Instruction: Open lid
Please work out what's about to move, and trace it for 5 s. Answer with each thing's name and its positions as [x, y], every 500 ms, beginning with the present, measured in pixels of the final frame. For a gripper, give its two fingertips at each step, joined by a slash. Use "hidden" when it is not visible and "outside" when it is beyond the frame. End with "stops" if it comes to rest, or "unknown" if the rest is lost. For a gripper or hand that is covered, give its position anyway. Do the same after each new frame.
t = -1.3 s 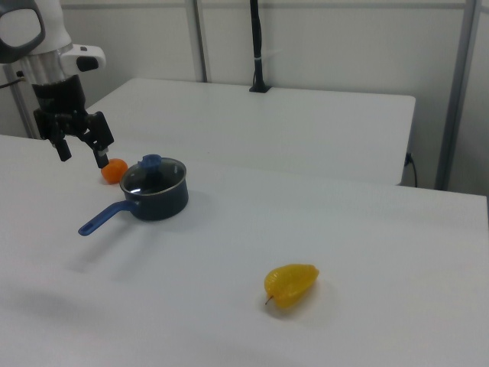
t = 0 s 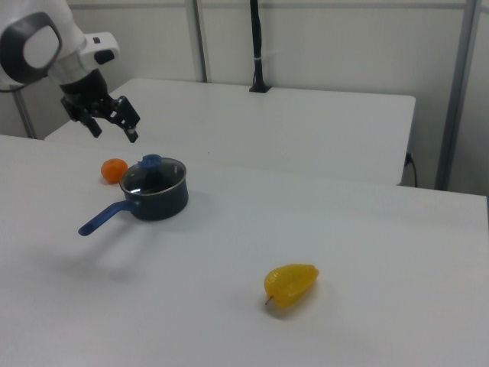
glass lid with blue knob: [153, 174] [153, 174] [153, 174] [153, 175] [154, 175] [158, 180] [163, 185] [168, 199] [172, 239] [173, 246] [174, 249]
black robot gripper: [97, 136]/[134, 141] [117, 147]/[150, 152] [133, 156]/[162, 160] [138, 160]/[160, 164] [143, 164]/[157, 167] [149, 169]/[164, 172] [154, 174]/[170, 177] [161, 187]/[176, 190] [167, 226]/[181, 230] [167, 233]/[181, 237] [157, 226]/[181, 231]

